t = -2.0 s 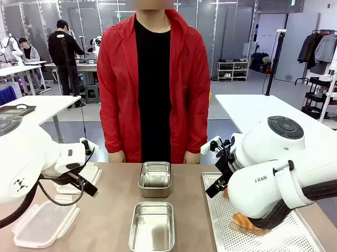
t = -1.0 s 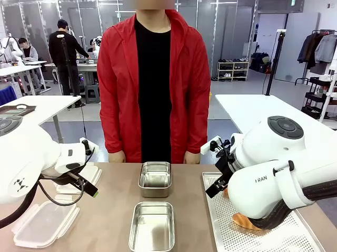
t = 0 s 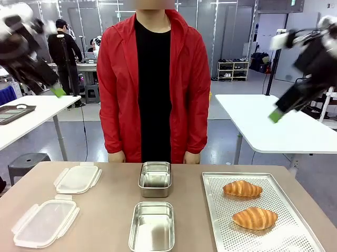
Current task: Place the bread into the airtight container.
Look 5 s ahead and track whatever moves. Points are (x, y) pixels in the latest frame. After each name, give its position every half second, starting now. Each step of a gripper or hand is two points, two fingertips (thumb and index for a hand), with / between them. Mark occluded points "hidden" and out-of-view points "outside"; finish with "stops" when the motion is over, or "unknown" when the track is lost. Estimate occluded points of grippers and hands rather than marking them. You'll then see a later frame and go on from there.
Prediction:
robot's left gripper: (61, 97)/(42, 94) (6, 62)/outside outside outside stops
robot's right gripper: (294, 109)/(273, 119) outside outside outside outside/(328, 100) (290, 123)/(286, 144) (275, 158)/(278, 182) (268, 186)/(276, 209) (266, 198)/(273, 220) (255, 197)/(261, 219) (248, 198)/(255, 218)

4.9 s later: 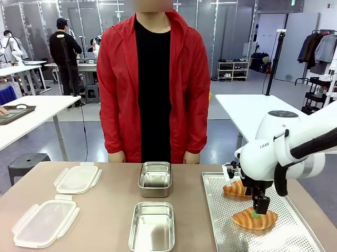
plump golden croissant: (255, 218) (255, 217) (255, 216) (251, 209) (241, 196) (231, 183) (213, 181) (184, 198) (164, 207) (160, 215) (154, 222)
robot's right gripper: (248, 196)/(254, 216) (249, 201)/(254, 218) (252, 208)/(254, 215) (252, 210)/(253, 211) (244, 184)/(245, 186) (220, 171)/(220, 174) (222, 171)/(222, 173) (186, 189)/(186, 192) (161, 200)/(160, 202) (156, 210)/(153, 211) (159, 214)/(156, 215)

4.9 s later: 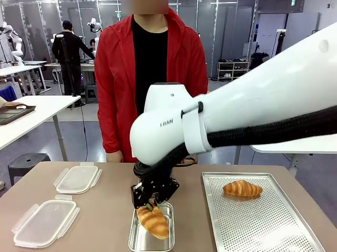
plump golden croissant: (153, 221) (156, 225) (158, 230) stops
clear plastic snap lid: (46, 223) (46, 223) (46, 223) (46, 223) (46, 223) (46, 223) (46, 223) (46, 223) (46, 223) (70, 213) (129, 189)
hand on the left: (122, 166)/(118, 170) (123, 166)/(118, 170) (123, 166)/(119, 170) (124, 166)/(119, 170) (124, 166)/(120, 170) (127, 164)/(123, 169) (130, 162)/(126, 167) (129, 160)/(125, 165) (108, 178)/(101, 181) (90, 197)/(79, 200) (108, 168)/(103, 178)
hand on the right: (182, 166)/(186, 171) (182, 166)/(187, 171) (183, 166)/(187, 171) (183, 166)/(187, 171) (184, 166)/(188, 171) (186, 165)/(190, 170) (189, 165)/(192, 169) (189, 161)/(190, 165) (187, 162)/(183, 167) (183, 175)/(178, 185) (177, 183)/(174, 204)
robot's right gripper: (156, 213)/(153, 214) (166, 213)/(154, 216) (167, 210)/(146, 215) (170, 208)/(145, 214) (170, 209)/(145, 214) (170, 209)/(145, 214) (169, 196)/(145, 202) (198, 162)/(175, 169) (254, 148)/(244, 158) (250, 162)/(246, 171) (296, 135)/(298, 147)

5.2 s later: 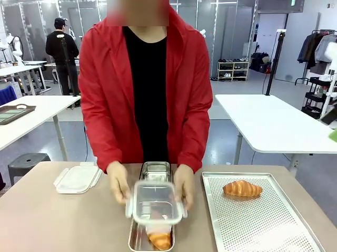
clear plastic snap lid: (156, 203) (152, 225) stops
hand on the left: (130, 197)/(123, 203) (132, 217)/(122, 223) (133, 218)/(125, 227) (140, 228)/(136, 238) (149, 240)/(148, 251) (133, 215)/(132, 226) (114, 175)/(112, 182) (128, 161)/(126, 166) (137, 155)/(134, 159) (137, 160)/(134, 164) (120, 160)/(117, 165)
hand on the right: (178, 200)/(186, 209) (171, 221)/(184, 234) (169, 219)/(182, 238) (161, 216)/(167, 234) (149, 207)/(150, 220) (183, 180)/(188, 193) (231, 152)/(237, 158) (222, 160)/(227, 165) (212, 164)/(215, 169) (198, 164)/(202, 169) (181, 163)/(184, 168)
robot's right gripper: (327, 123)/(334, 138) outside outside outside outside outside outside outside (332, 127)/outside (273, 139)/(279, 156) (256, 154)/(259, 169)

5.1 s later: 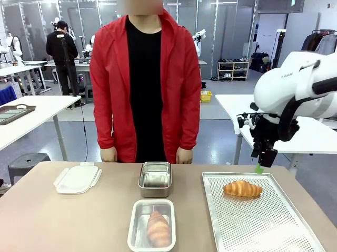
slender golden croissant: (243, 189) (243, 189) (243, 189) (243, 189) (243, 189) (243, 189) (243, 183) (238, 171) (216, 161) (196, 162) (192, 163)
hand on the left: (116, 160)/(113, 165) (113, 161)/(110, 166) (127, 162)/(124, 167) (131, 162)/(128, 167) (131, 162)/(128, 167) (130, 162)/(127, 167) stops
hand on the right: (177, 163)/(181, 168) (171, 163)/(175, 168) (184, 163)/(188, 169) (189, 164)/(192, 169) (189, 164)/(193, 170) (189, 164)/(192, 170) (188, 164)/(191, 169) stops
robot's right gripper: (254, 157)/(258, 171) (251, 167)/(256, 182) (245, 172)/(250, 187) (241, 179)/(246, 193) (239, 183)/(243, 195) (241, 187)/(242, 192) (241, 185)/(242, 188) (240, 170)/(241, 172) (216, 160)/(216, 162) (193, 163)/(192, 165) (193, 163)/(192, 165)

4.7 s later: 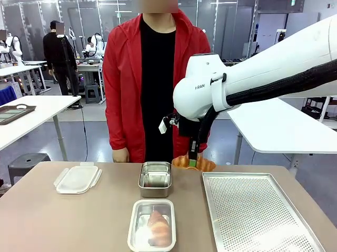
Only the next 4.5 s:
slender golden croissant: (193, 163) (191, 163) (183, 163) (172, 164) (161, 165) (157, 173) (157, 175) (157, 180) stops
robot's right gripper: (193, 163)/(192, 165) (193, 163)/(192, 166) (182, 160)/(181, 163) (164, 163)/(162, 165) (162, 163)/(159, 164) (159, 169)/(153, 170) (162, 171)/(151, 174) stops

